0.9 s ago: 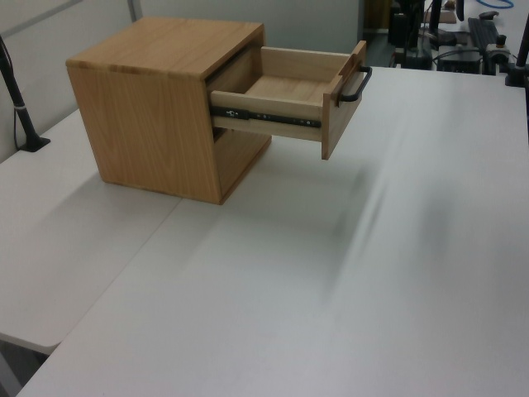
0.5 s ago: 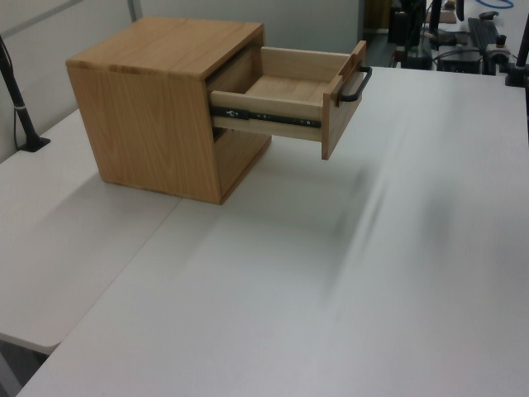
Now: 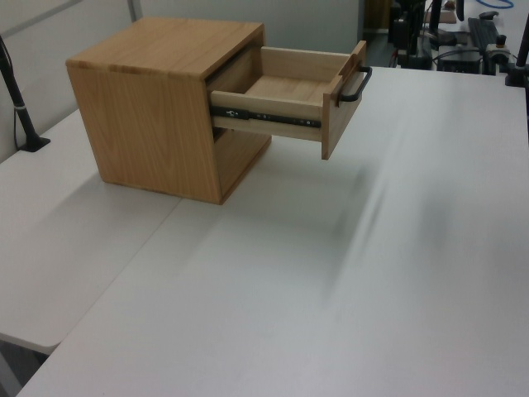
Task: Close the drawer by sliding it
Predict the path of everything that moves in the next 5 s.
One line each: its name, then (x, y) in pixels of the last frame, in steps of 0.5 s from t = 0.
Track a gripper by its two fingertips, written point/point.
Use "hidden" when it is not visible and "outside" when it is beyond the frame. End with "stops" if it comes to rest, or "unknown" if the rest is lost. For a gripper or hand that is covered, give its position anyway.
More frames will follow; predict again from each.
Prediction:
wooden drawer with black handle: (294, 97) (294, 97) (294, 97) (269, 94) (236, 91) (216, 89) (195, 87) (186, 85) stops
gripper: (410, 54)/(402, 64) (401, 75)/(400, 76) (377, 85)/(376, 86) (342, 87)/(342, 87) (307, 80)/(306, 81) (279, 75)/(279, 76) (259, 74)/(258, 74) (249, 73)/(248, 73) (257, 69)/(256, 69) (340, 65)/(329, 71) (391, 52)/(373, 66)

